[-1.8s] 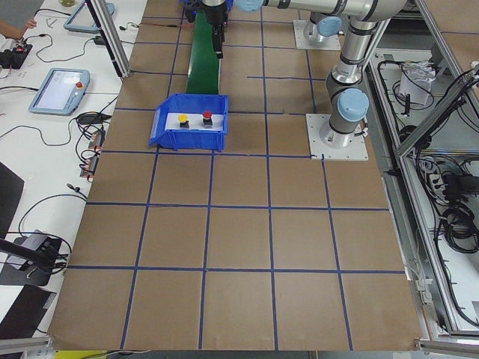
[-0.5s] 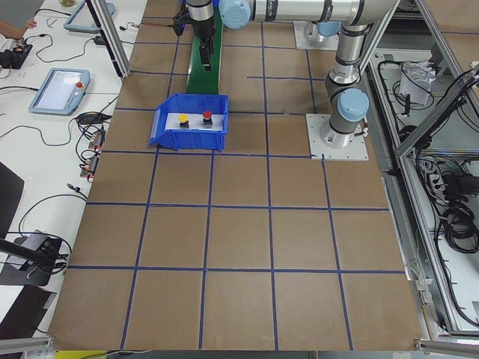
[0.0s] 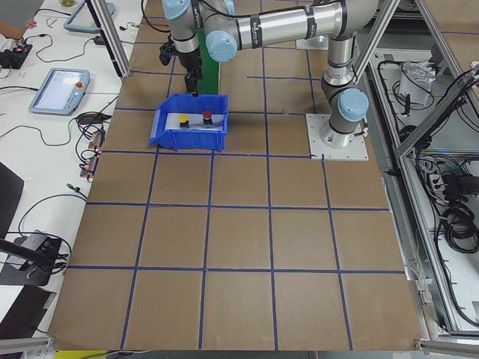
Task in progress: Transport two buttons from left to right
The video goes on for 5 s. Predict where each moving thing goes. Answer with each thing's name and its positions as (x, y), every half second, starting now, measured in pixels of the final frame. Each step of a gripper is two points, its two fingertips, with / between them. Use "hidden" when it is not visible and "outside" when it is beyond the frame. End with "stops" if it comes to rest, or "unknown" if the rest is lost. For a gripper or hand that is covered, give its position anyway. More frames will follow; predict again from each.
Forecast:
red push button: (207, 119) (207, 119) (207, 119) (207, 119) (207, 118) (205, 113) (200, 98) (194, 83) (193, 76) (195, 77) (197, 77)
robot's left gripper: (193, 103)/(196, 86) (196, 116)/(199, 99) (203, 124)/(205, 107) (206, 126)/(206, 110) (207, 126)/(207, 114) (206, 122)/(206, 116) (196, 109)/(197, 102) (189, 85)/(190, 79) (189, 77)/(190, 72) (191, 80)/(193, 75) (195, 82)/(196, 75)

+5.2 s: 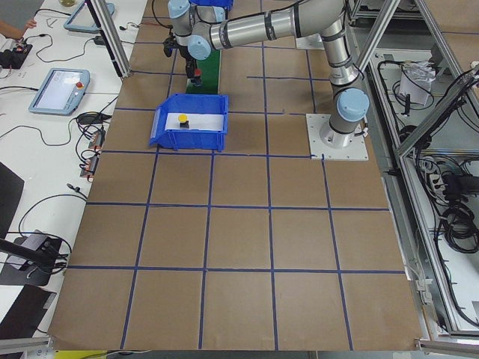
red push button: (198, 77) (198, 76) (198, 76) hidden hidden hidden hidden hidden (199, 64) (199, 62) (199, 60)
yellow push button: (183, 121) (183, 121) (183, 121) (183, 121) (183, 120) (183, 119) (183, 117) (186, 98) (189, 79) (197, 71) (198, 73)
robot's left gripper: (194, 82)/(195, 70) (183, 79)/(183, 65) (168, 102)/(168, 86) (174, 119)/(177, 103) (176, 126)/(179, 110) (182, 130)/(183, 118) (183, 121)/(183, 115) (184, 101)/(185, 95) (192, 75)/(193, 70) (197, 77)/(197, 72) (197, 81)/(198, 76)
robot's right gripper: outside outside outside outside outside outside outside (214, 1)/outside (216, 6)/(201, 6) stops

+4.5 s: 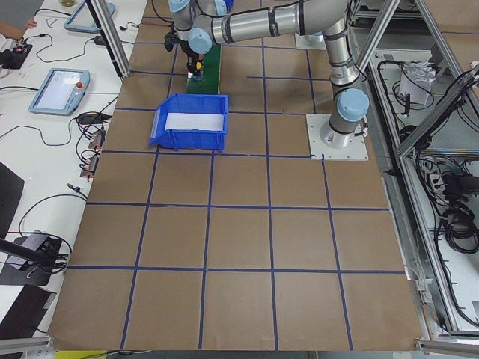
red push button: (199, 62) (199, 60) (200, 58) (200, 56) (200, 54) (200, 52) (200, 50) (201, 49) (201, 47) (201, 45) (201, 43)
robot's left gripper: (197, 77)/(197, 72) (197, 81)/(198, 76) (196, 85)/(197, 76) (189, 72)/(189, 60) (200, 61)/(202, 46) (211, 63)/(213, 48) (211, 63)/(212, 48) (211, 65)/(212, 50) (211, 65)/(212, 50) (213, 64)/(214, 49) (215, 64)/(215, 49)

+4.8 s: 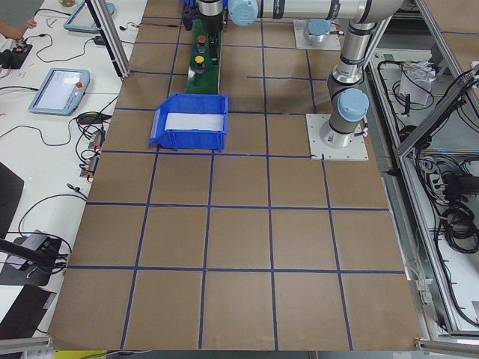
red push button: (201, 43) (202, 42) (202, 40) (202, 38) (202, 37) (203, 35) (203, 34) (203, 32) (203, 30) stops
yellow push button: (199, 64) (200, 62) (200, 60) (201, 58) (201, 57) (201, 55) (201, 53) (201, 52) (201, 50) (202, 48) (202, 46)

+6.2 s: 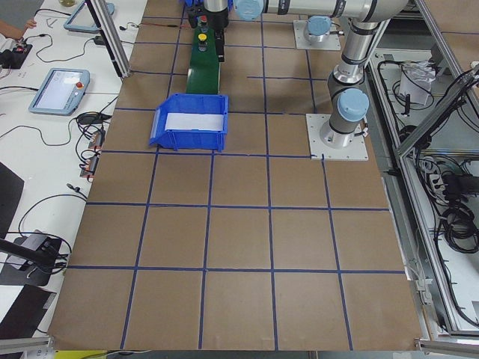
yellow push button: (202, 42) (203, 40) (203, 38) (203, 37) (203, 35) (203, 33) (204, 31) (204, 30) (204, 28) stops

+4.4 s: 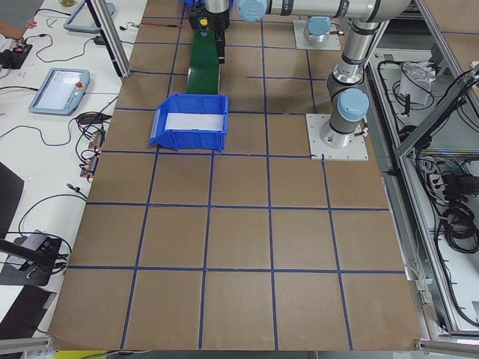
robot's right gripper: (215, 8)/(200, 7) (212, 8)/(201, 8) (207, 7)/(201, 6) outside outside outside outside outside outside outside outside

